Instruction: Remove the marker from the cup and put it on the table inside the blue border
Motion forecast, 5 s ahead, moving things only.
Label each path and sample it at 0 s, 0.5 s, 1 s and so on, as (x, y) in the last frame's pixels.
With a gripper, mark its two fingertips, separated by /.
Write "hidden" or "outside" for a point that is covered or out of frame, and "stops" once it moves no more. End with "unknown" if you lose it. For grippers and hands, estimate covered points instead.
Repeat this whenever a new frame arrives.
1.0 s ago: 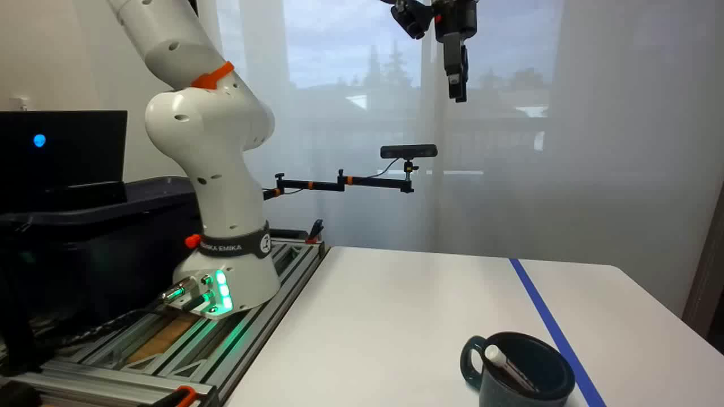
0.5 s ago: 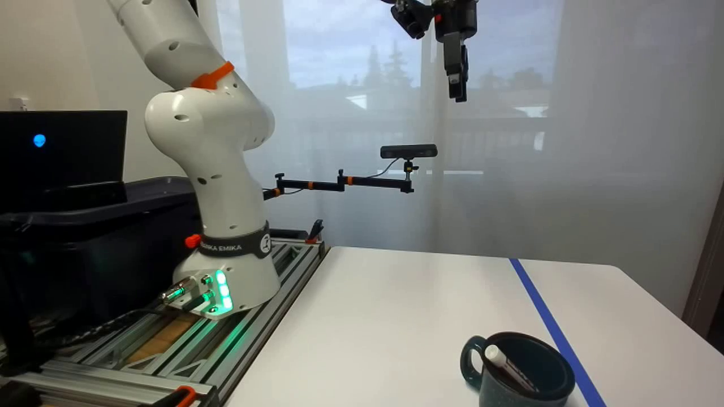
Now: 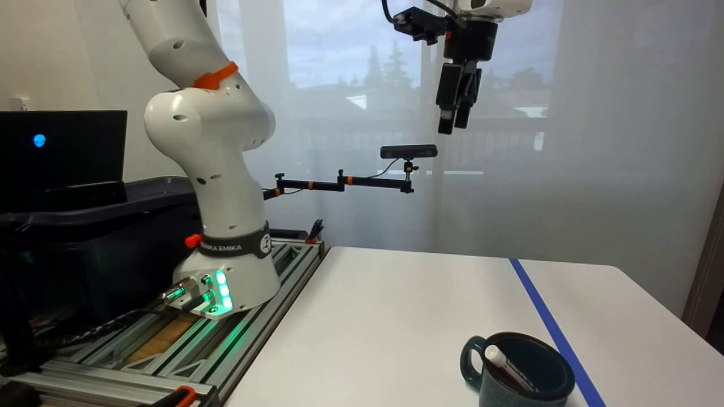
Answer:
white marker with red-brown cap: (516, 375) (516, 375) (516, 375) (516, 375) (516, 375) (516, 375) (516, 375) (516, 375) (516, 375) (512, 357) (508, 335)
gripper: (446, 134)/(460, 129) (427, 175)/(450, 160) (431, 186)/(449, 171) (496, 218)/(481, 203) (522, 281)/(492, 246) (541, 332)/(504, 283) (543, 354)/(505, 301) (521, 363)/(502, 329) (508, 367)/(495, 340) (498, 366)/(492, 351) (500, 352)/(494, 339)

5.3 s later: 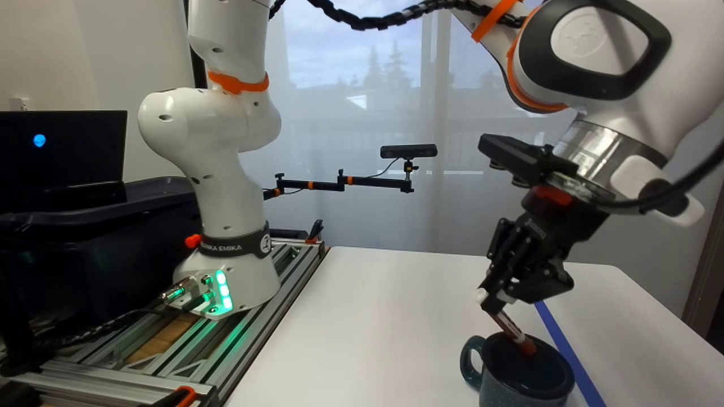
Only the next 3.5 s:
white marker with red-brown cap: (506, 323) (501, 274) (507, 291) (500, 306) (490, 316) (485, 320) stops
gripper: (487, 312)/(482, 301) (478, 256)/(472, 251) (492, 276)/(486, 272) (473, 304)/(469, 299) (470, 311)/(465, 303) (475, 292)/(462, 273) (483, 232)/(478, 222) (482, 234)/(478, 223)

